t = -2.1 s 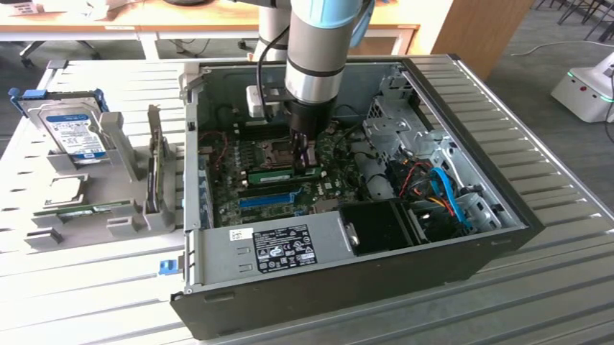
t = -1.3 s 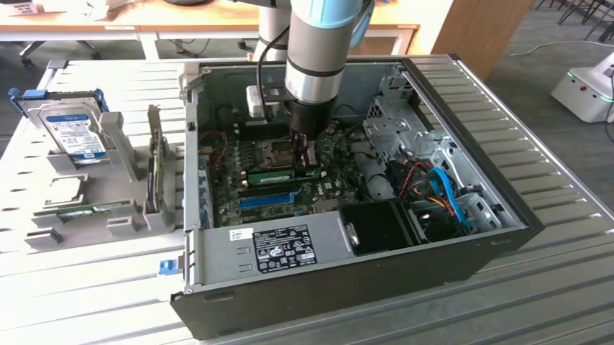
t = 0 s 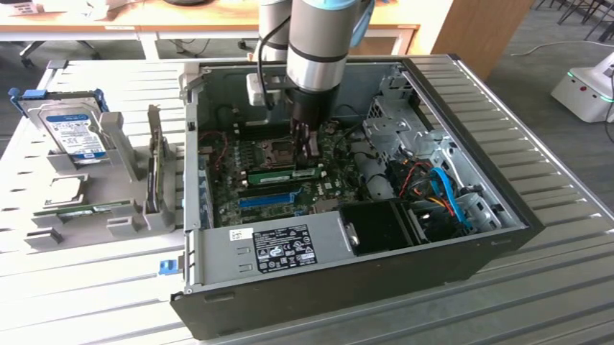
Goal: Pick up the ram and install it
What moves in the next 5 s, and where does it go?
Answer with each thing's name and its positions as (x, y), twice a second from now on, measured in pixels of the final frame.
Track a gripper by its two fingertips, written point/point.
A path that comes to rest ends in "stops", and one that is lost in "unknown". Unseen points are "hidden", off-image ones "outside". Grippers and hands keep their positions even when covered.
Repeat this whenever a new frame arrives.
black robot gripper: (300, 169)/(297, 158) (301, 163)/(298, 153) (302, 156)/(299, 146) (302, 149)/(299, 140) (302, 143)/(299, 134) (302, 138)/(300, 129) (303, 134)/(300, 125) (303, 130)/(301, 122) (303, 127)/(301, 118) stops

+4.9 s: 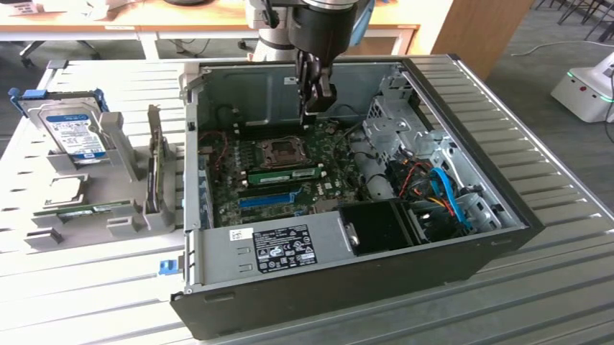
black robot gripper: (303, 126)/(301, 116) (303, 126)/(301, 116) (303, 124)/(302, 117) (303, 123)/(302, 119) (303, 123)/(302, 119) (304, 123)/(303, 119) (307, 122)/(306, 118) (310, 121)/(309, 118) (314, 121)/(313, 117) (319, 121)/(318, 117) (322, 122)/(321, 118)

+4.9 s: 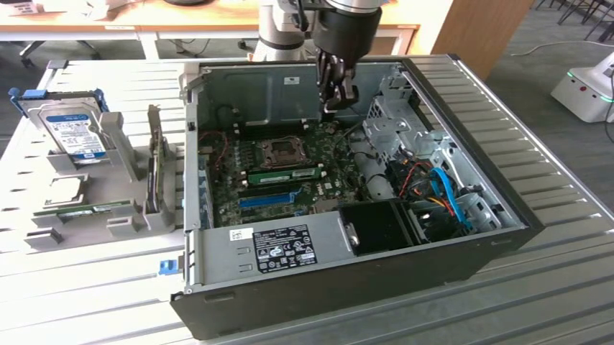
black robot gripper: (322, 122)/(321, 118) (322, 122)/(321, 118) (322, 122)/(321, 118) (322, 122)/(321, 118) (324, 122)/(323, 118) (325, 122)/(324, 118) (325, 122)/(324, 119) (325, 125)/(324, 121) (324, 130)/(323, 126) (323, 134)/(322, 130) (322, 138)/(321, 134)

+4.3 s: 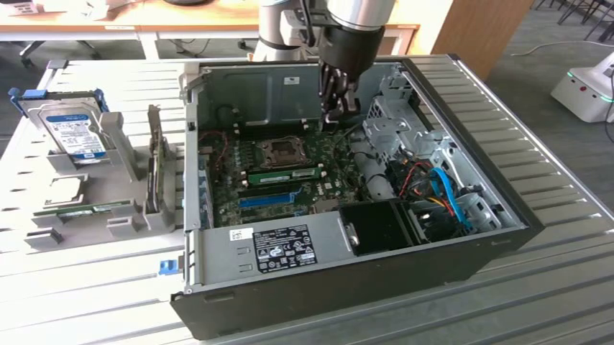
black robot gripper: (323, 132)/(322, 128) (323, 136)/(322, 132) (322, 140)/(321, 136) (321, 144)/(320, 140) (320, 148)/(319, 144) (320, 152)/(319, 148) (319, 155)/(318, 151) (319, 158)/(318, 155) (318, 162)/(317, 159) (318, 166)/(317, 162) (318, 167)/(317, 164)

